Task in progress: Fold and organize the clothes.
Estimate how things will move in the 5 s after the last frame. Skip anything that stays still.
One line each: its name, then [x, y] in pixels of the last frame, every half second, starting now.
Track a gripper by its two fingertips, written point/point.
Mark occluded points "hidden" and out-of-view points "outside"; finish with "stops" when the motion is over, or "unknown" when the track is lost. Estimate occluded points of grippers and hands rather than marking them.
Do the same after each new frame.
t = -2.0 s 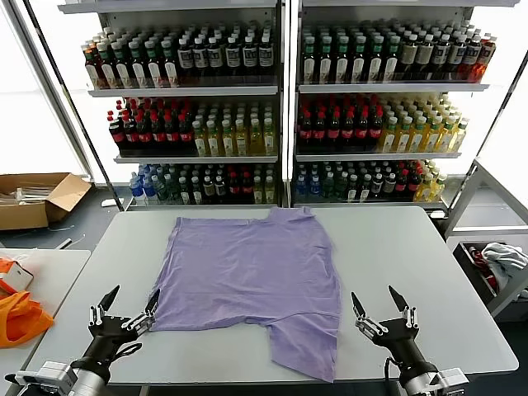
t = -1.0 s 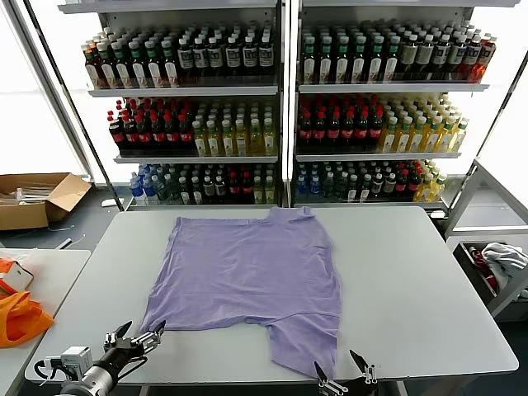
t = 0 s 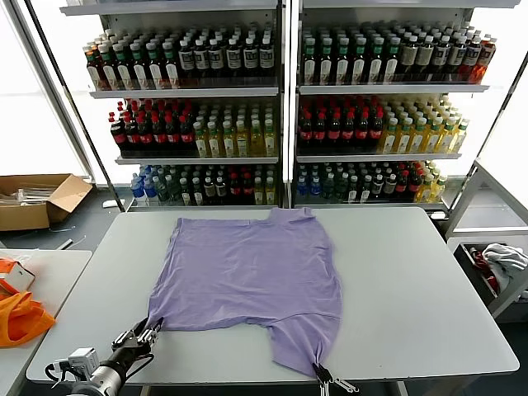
purple T-shirt: [252, 280] [251, 282] [250, 284] [250, 281] [250, 265] [248, 261] [248, 261] [248, 262] [248, 262] [248, 264] [249, 276]
robot's left gripper: [149, 328]/[164, 326] [155, 329]/[156, 329] [149, 327]/[151, 327] [151, 313]/[153, 313] [161, 284]/[162, 284] [159, 271]/[161, 271] [138, 267]/[156, 265] [143, 281]/[172, 280] [150, 287]/[170, 286] [159, 288]/[162, 288] [157, 302]/[159, 302]
robot's right gripper: [319, 368]/[317, 369] [322, 360]/[320, 361] [324, 360]/[322, 361] [327, 318]/[325, 319] [322, 273]/[320, 273] [309, 252]/[306, 253] [326, 254]/[307, 258] [345, 278]/[318, 282] [330, 293]/[320, 295] [328, 300]/[326, 301] [335, 316]/[333, 316]

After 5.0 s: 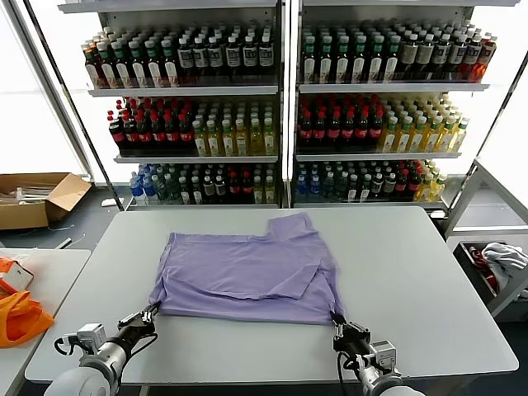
purple T-shirt: [249, 276] [246, 296] [244, 301] [243, 305] [243, 305] [243, 305] [243, 305] [243, 305] [243, 303] [242, 299] [241, 308]
robot's left gripper: [157, 302]/[159, 302] [147, 327]/[149, 327] [121, 327]/[136, 325] [109, 294]/[141, 295] [135, 267]/[161, 270] [149, 257]/[173, 260] [154, 257]/[174, 260] [165, 263]/[172, 264] [168, 259]/[169, 259] [159, 246]/[160, 247] [151, 262]/[152, 263]
robot's right gripper: [335, 316]/[333, 316] [342, 337]/[340, 338] [356, 320]/[342, 323] [345, 268]/[318, 278] [316, 231]/[294, 242] [309, 225]/[288, 234] [305, 232]/[287, 240] [295, 237]/[290, 239] [290, 223]/[288, 224] [296, 226]/[294, 226] [308, 258]/[306, 259]

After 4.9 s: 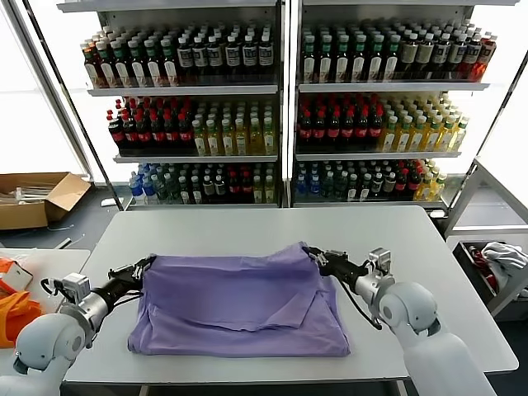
purple T-shirt: [240, 304] [243, 320] [243, 320] [243, 320] [244, 320] [239, 319] [208, 318] [159, 313] [179, 313] [189, 315] [192, 315]
robot's left gripper: [153, 256]/[154, 256] [153, 295]/[155, 296] [126, 287]/[145, 291] [117, 301]/[152, 298] [126, 322]/[159, 316] [148, 323]/[162, 320] [130, 304]/[132, 304] [51, 282]/[54, 282] [147, 262]/[150, 262] [221, 293]/[223, 293] [211, 281]/[229, 284]
robot's right gripper: [306, 251]/[304, 252] [310, 290]/[308, 292] [338, 278]/[319, 287] [387, 273]/[352, 284] [405, 279]/[369, 288] [411, 278]/[374, 287] [411, 276]/[374, 285] [407, 277]/[370, 286] [413, 280]/[375, 289] stops

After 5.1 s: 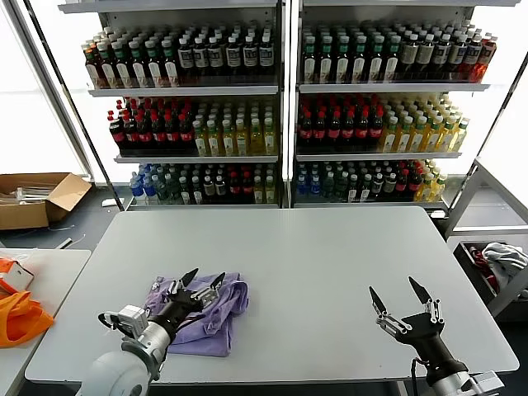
purple T-shirt: [193, 315] [193, 315] [194, 315] [195, 315] [175, 312] [122, 304] [109, 298] [156, 298] [203, 297] [203, 300] [202, 302]
robot's left gripper: [202, 274]/[224, 278] [142, 276]/[174, 277] [136, 300]/[168, 300] [144, 306]/[165, 306] [156, 304]/[160, 304] [111, 283]/[114, 283] [63, 261]/[66, 260] [173, 286]/[175, 285] [237, 279]/[242, 275] [224, 264]/[240, 250] [185, 253]/[202, 235]
robot's right gripper: [409, 280]/[371, 289] [406, 279]/[368, 288] [405, 278]/[367, 287] [405, 279]/[367, 288] [404, 280]/[367, 289] [403, 278]/[367, 287] [403, 279]/[367, 287] [396, 285]/[359, 292] [375, 291]/[341, 299] [319, 294]/[290, 297] [257, 301]/[236, 303]

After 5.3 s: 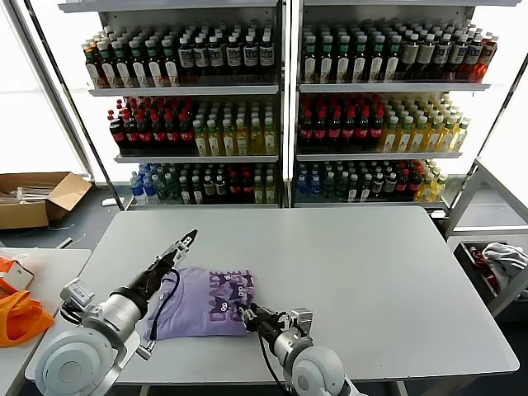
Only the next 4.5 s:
purple T-shirt: [202, 304] [227, 304] [264, 300] [272, 299] stops
robot's left gripper: [177, 251]/[195, 233] [168, 250]/[186, 232] [165, 252]/[183, 235] [161, 257]/[185, 245] [163, 261]/[188, 250] [165, 265]/[190, 255] [160, 265]/[186, 255] [149, 266]/[179, 261] [136, 271]/[169, 269] [137, 270]/[171, 269]
robot's right gripper: [246, 303]/[235, 304] [259, 299]/[257, 299] [305, 297]/[302, 297] [338, 285]/[323, 287] [316, 266]/[286, 273] [306, 290]/[276, 296] [325, 264]/[293, 269] [387, 260]/[352, 263] [446, 265]/[406, 266] [466, 273]/[425, 271]

